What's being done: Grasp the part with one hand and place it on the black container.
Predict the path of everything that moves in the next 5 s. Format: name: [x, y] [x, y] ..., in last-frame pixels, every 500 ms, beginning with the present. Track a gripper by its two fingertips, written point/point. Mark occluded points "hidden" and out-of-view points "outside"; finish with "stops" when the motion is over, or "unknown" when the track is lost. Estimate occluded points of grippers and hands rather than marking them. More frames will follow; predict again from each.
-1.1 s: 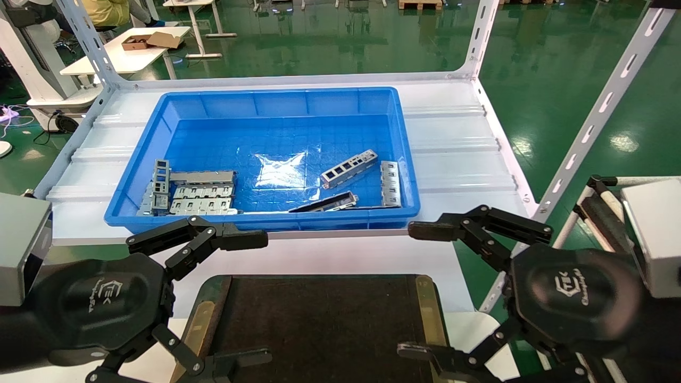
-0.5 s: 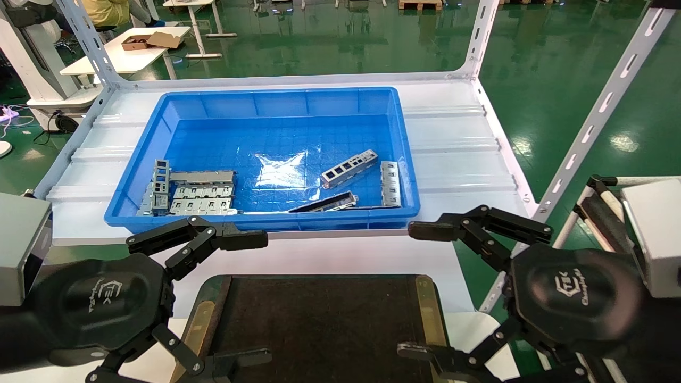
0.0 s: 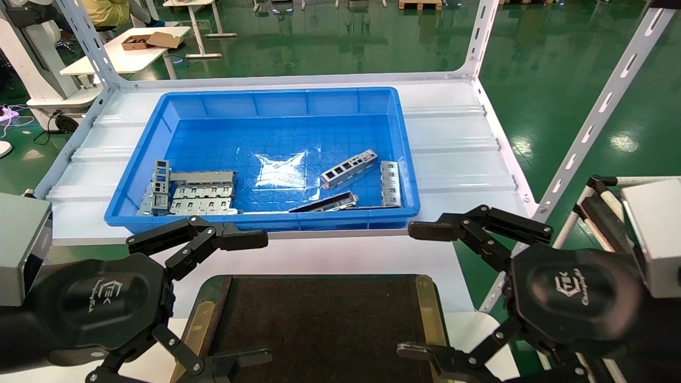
perforated metal bracket: [349, 169] [349, 169] [349, 169] [349, 169] [349, 169] [349, 169] [349, 169] [349, 169] [349, 169] [349, 155] [359, 130]
robot's left gripper: [253, 347]/[253, 252] [255, 345]/[254, 250] [277, 295]/[267, 218] [314, 214]/[293, 163] [345, 168]/[319, 134] [356, 168]/[329, 140] [349, 175]/[322, 151] [346, 180]/[319, 159] [340, 181]/[320, 167] [338, 169]/[329, 163] [346, 150]/[340, 146]
robot's right gripper: [409, 351]/[409, 229] [409, 351]/[409, 229] [409, 351]/[409, 229] [409, 351]/[409, 229] [409, 351]/[409, 229] [409, 351]/[409, 229] [409, 351]/[409, 229] [405, 345]/[405, 232] [394, 324]/[395, 246] [386, 296]/[387, 267] [385, 285]/[385, 278]

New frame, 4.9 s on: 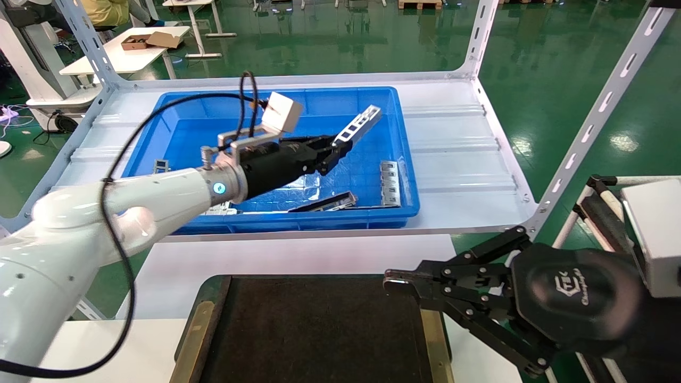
perforated metal bracket: [356, 128] [368, 138] [378, 213] [371, 321] [345, 342] [333, 322] [330, 323] [333, 330] [335, 333] stops
robot's left gripper: [344, 151]/[338, 147] [350, 165]/[344, 160] [348, 238]/[344, 231] [346, 341]/[341, 334] [336, 362]/[329, 359] [331, 346]/[324, 346] [329, 345]/[322, 345] [331, 351]/[324, 352] [337, 353]/[328, 353] [348, 347]/[329, 342] [349, 358]/[320, 336]
robot's right gripper: [385, 286]/[385, 277] [385, 284]/[385, 278] [385, 284]/[385, 278] [385, 284]/[385, 278] [385, 284]/[385, 278] [385, 284]/[385, 278] [385, 284]/[385, 278] [385, 284]/[385, 278] [385, 288]/[385, 275] [388, 307]/[389, 258] [399, 335]/[400, 238]

